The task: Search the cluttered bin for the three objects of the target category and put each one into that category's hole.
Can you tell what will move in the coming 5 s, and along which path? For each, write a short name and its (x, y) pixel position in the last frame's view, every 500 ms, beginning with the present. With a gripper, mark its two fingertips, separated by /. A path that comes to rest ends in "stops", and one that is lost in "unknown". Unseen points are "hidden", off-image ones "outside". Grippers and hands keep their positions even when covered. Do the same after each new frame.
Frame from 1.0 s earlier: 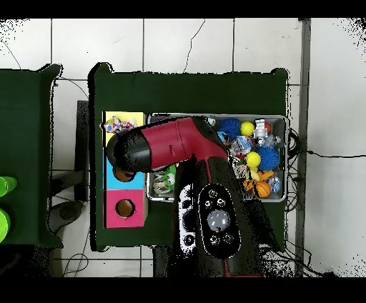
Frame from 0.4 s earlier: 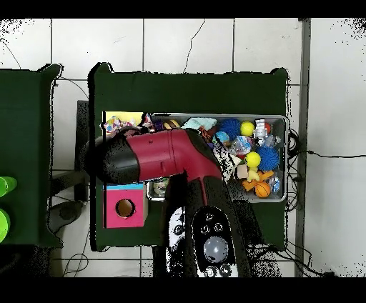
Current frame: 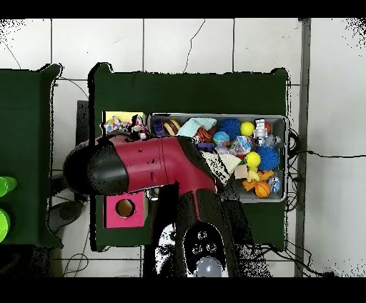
gripper: (133, 134)/(133, 134) (157, 151)/(157, 151) (180, 165)/(193, 164) (183, 170)/(183, 170) (166, 169)/(166, 169) (147, 173)/(159, 171) (155, 187)/(166, 184) (164, 195)/(174, 191) (170, 194)/(180, 191) (174, 181)/(184, 178) (173, 170)/(182, 166)

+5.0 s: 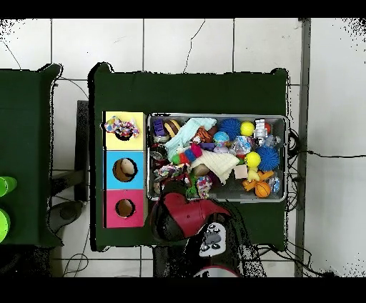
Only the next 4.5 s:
multicoloured dotted cloth: (172, 173) (175, 174) (176, 174) (175, 172) (170, 165) (153, 150) (117, 133) (98, 126) (113, 130) (121, 132)
gripper: (173, 170)/(182, 166) (177, 171)/(187, 168) (183, 167)/(183, 167) (185, 168)/(185, 168) (184, 163)/(184, 163) (166, 147)/(166, 147) (123, 128)/(123, 128) (100, 121)/(100, 121) (117, 132)/(117, 132) (121, 132)/(121, 132)

